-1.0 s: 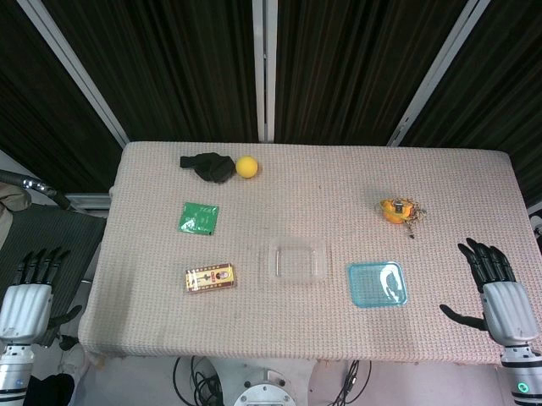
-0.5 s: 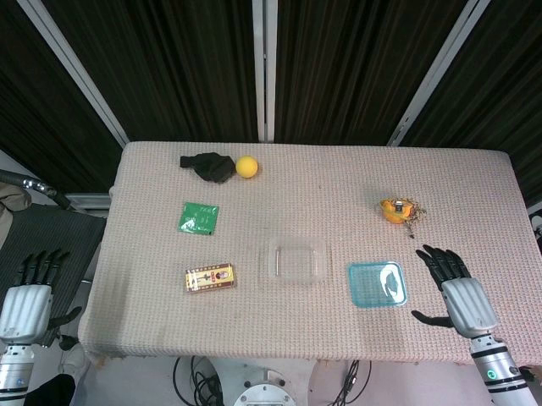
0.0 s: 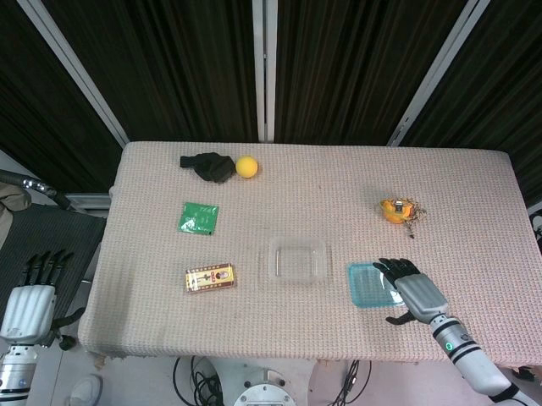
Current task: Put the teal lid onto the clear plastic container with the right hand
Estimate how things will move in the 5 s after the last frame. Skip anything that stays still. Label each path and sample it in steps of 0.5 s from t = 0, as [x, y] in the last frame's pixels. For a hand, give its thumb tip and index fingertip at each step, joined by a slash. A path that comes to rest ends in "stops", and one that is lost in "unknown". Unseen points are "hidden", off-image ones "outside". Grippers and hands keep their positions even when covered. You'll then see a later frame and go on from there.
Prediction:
teal lid: [377, 284] [377, 284] [377, 284] [377, 278] [362, 266] [323, 261] [301, 255] stops
right robot hand: [386, 319]/[373, 264] [378, 309]/[364, 256] [377, 307]/[363, 257] [375, 303]/[365, 259] [359, 292]/[349, 247] [319, 286]/[311, 243] [297, 279]/[290, 236] [295, 282]/[288, 239] [295, 282]/[289, 239] [298, 282]/[291, 237] [297, 287]/[284, 234]

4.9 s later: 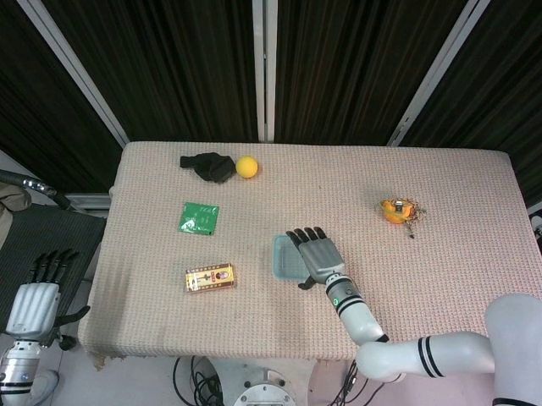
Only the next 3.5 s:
right robot hand: [298, 286]/[286, 233] [291, 291]/[274, 238] [286, 293]/[268, 241] [288, 294]/[268, 242] [296, 322]/[270, 271] [296, 322]/[271, 271] [305, 313]/[286, 260] [314, 306]/[299, 251]

